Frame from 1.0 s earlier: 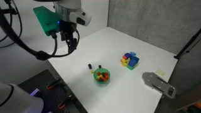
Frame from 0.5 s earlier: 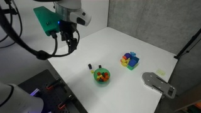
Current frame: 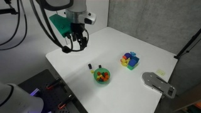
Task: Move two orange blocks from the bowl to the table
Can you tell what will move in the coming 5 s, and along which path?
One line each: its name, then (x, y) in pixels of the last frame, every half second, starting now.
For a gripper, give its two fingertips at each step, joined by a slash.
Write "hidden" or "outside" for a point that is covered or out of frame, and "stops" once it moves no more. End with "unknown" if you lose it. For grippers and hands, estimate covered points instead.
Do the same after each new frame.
gripper: (81, 51)/(74, 42) (90, 56)/(84, 49) (97, 62)/(91, 56) (102, 66)/(96, 61) (106, 71)/(101, 65) (108, 74)/(103, 68) (107, 76)/(103, 70) (106, 78)/(102, 71) (105, 80)/(102, 73) (105, 80)/(102, 74) (104, 78)/(103, 76)

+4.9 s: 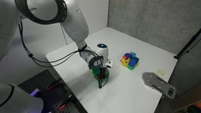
orange block: hidden hidden (104, 66) (101, 59) (96, 59) (95, 61) (96, 64) stops
orange block: hidden hidden hidden (99, 59) (94, 59) (93, 61) (94, 64) (95, 62) (95, 59) stops
black block: (90, 65) (90, 65) (90, 65) (90, 65) (90, 65) (88, 66) (86, 68) (83, 69) stops
gripper: (104, 78)/(103, 76) (104, 73)/(102, 71) (103, 68)/(102, 66) (100, 62)/(99, 60) (94, 59)/(93, 57) (92, 63)/(90, 61) (93, 65)/(90, 61) (95, 63)/(90, 58) (98, 59)/(92, 55) (98, 54)/(92, 49) (98, 46)/(90, 41)

